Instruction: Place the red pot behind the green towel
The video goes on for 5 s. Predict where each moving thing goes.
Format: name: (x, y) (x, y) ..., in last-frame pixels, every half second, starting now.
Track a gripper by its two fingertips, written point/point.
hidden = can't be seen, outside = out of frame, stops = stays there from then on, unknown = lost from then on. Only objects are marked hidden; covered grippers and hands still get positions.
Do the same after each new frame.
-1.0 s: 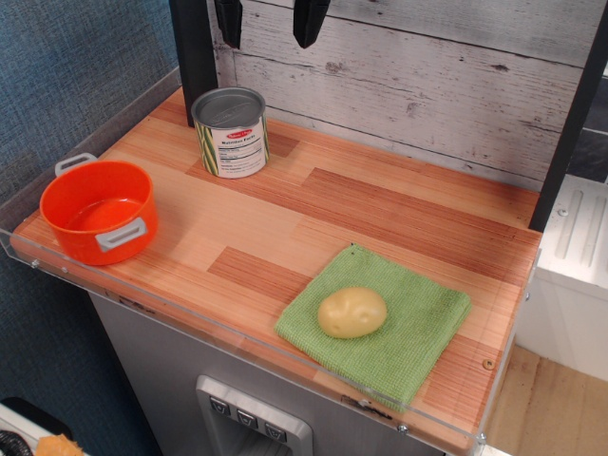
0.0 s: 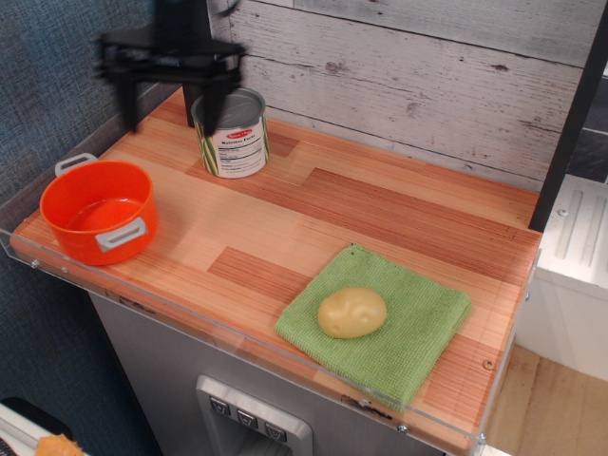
red pot with gray handles: (100, 211) (100, 211) (100, 211) (99, 211) (93, 214) (111, 183) (175, 136) (292, 145) (365, 165) (394, 177) (409, 193)
black robot gripper: (131, 131)/(208, 135) (114, 172)/(186, 168) (127, 206)/(195, 196) (133, 228)/(193, 221) (135, 221)/(158, 222) (157, 192)/(177, 193) (223, 137)/(245, 139) (340, 146)/(360, 139) (411, 163)/(428, 155) (438, 176)/(456, 168) (452, 196)/(471, 189)

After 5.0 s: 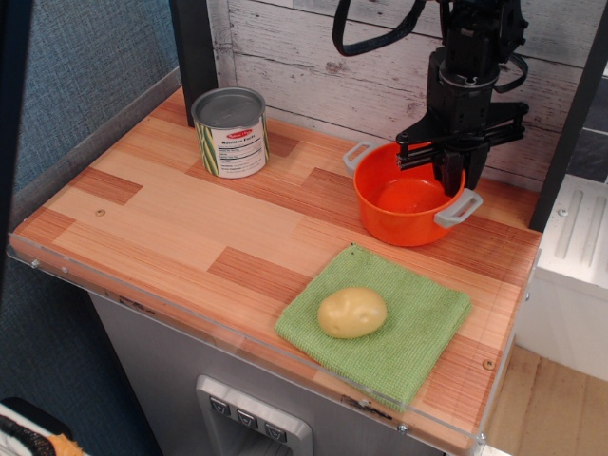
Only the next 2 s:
black robot gripper: (452, 196)/(471, 189) (440, 200)/(483, 186) (413, 162)/(477, 138) (346, 138)/(413, 123) (236, 98)/(308, 89)

